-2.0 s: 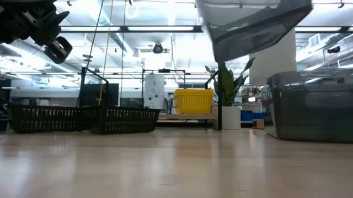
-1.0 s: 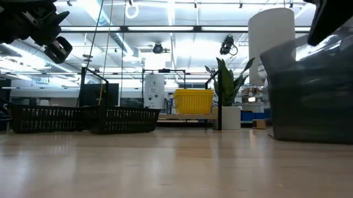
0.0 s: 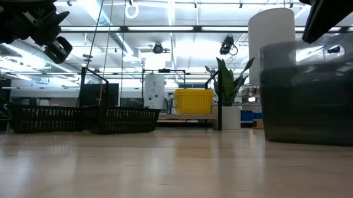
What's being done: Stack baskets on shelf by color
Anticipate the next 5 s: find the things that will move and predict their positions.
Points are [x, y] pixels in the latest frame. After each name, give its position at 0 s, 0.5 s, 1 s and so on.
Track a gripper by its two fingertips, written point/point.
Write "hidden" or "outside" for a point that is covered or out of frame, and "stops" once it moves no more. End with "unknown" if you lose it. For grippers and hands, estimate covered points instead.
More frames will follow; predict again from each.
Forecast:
translucent gray plastic bin: [316, 83] [314, 92] [314, 92] [314, 92] [314, 91] [314, 90] [314, 90] [315, 91] [301, 80] [242, 51] [168, 33]
translucent gray plastic bin: [314, 105] [314, 105] [314, 105] [314, 105] [314, 105] [314, 105] [314, 105] [315, 105] [300, 94] [239, 65] [166, 43]
robot's right gripper: [309, 42]/[306, 44] [306, 15]/[301, 20] [297, 18]/[293, 29] [284, 64]/[279, 72] [295, 61]/[290, 69] [291, 43]/[293, 51] [289, 64]/[289, 71] [303, 111]/[301, 111] [292, 96]/[291, 96] [235, 46]/[235, 47] [149, 26]/[149, 27]

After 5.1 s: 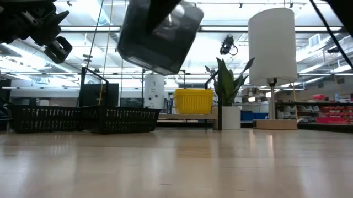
translucent gray plastic bin: [160, 32] [157, 53] [155, 71] [158, 74] [162, 77] [157, 86] [155, 90] stops
translucent gray plastic bin: [158, 40] [156, 58] [153, 75] [157, 78] [160, 81] [157, 90] [155, 94] stops
robot's right gripper: [147, 31]/[147, 31] [145, 54]/[145, 54] [144, 72]/[144, 72] [150, 77]/[150, 77] [149, 78]/[150, 78] [150, 79]/[152, 80] [148, 78]/[151, 79] [148, 78]/[151, 79] [148, 78]/[152, 79] [145, 50]/[150, 53] [163, 11]/[165, 15]

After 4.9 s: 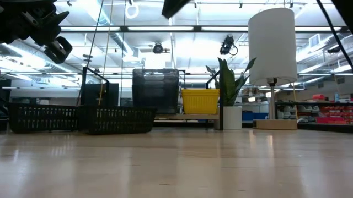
black slotted basket: [47, 118] [47, 118] [47, 118] [47, 118] [47, 118] [47, 118] [47, 118] [50, 113] [65, 90] [85, 74] [113, 83]
robot's left gripper: [67, 10]/outside [67, 10]/outside [68, 2]/outside [84, 25]/[79, 13] [75, 36]/[74, 26] [48, 69]/[49, 67] [38, 102]/[39, 103] [37, 115]/[38, 116] [40, 95]/[40, 95] [89, 55]/[90, 55] [111, 80]/[111, 80]
robot's right gripper: [164, 18]/[166, 22] [172, 6]/[173, 10] outside outside outside outside outside outside outside outside outside

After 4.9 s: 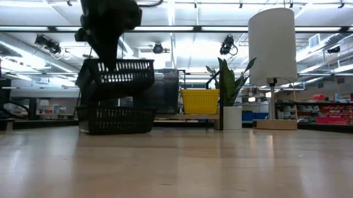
black slotted basket: [115, 80] [107, 94] [108, 112] [108, 115] [108, 115] [108, 115] [108, 115] [108, 115] [108, 115] [108, 115] [105, 116]
black slotted basket: [116, 120] [109, 120] [108, 120] [108, 120] [108, 120] [108, 120] [108, 120] [108, 120] [108, 120] [108, 120] [105, 121]
black slotted basket: hidden hidden hidden hidden hidden hidden hidden hidden [40, 45] [64, 57] [95, 74]
robot's left gripper: [115, 71]/[115, 71] [103, 91]/[103, 91] [93, 90]/[97, 90] outside outside outside outside outside [29, 58]/[28, 58] [111, 44]/[111, 44] [124, 64]/[123, 64]

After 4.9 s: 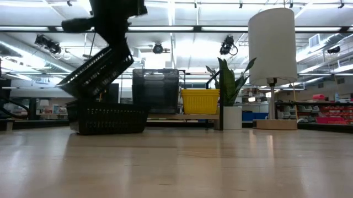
black slotted basket: [108, 115] [93, 116] [93, 116] [93, 116] [93, 116] [97, 110] [103, 102] [108, 93] [109, 97] [109, 101] [109, 101]
black slotted basket: [108, 120] [93, 122] [93, 122] [93, 122] [93, 122] [97, 114] [103, 105] [108, 96] [109, 100] [109, 103] [109, 103]
black slotted basket: [97, 73] [89, 79] [92, 110] [92, 110] [93, 110] [97, 105] [103, 98] [108, 91] [109, 95] [109, 98] [109, 98]
robot's left gripper: [123, 59]/[123, 59] [125, 69]/[123, 69] [127, 64]/[114, 65] [75, 83]/[47, 80] [66, 108]/[44, 110] [71, 82]/[70, 82] [99, 84]/[98, 84] [115, 90]/[114, 91] [122, 79]/[122, 80] [135, 31]/[135, 27] [120, 36]/[120, 34]

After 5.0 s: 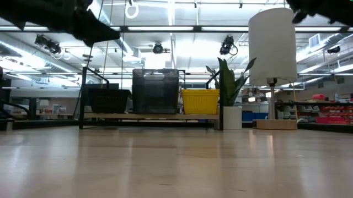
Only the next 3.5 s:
robot's left gripper: [120, 36]/[120, 34] [101, 39]/[101, 39] [89, 39]/[89, 39] [74, 20]/[74, 20] [78, 25]/[76, 22] stops
robot's right gripper: outside [279, 3]/[279, 5] [294, 6]/[293, 6] [284, 19]/[284, 19] stops

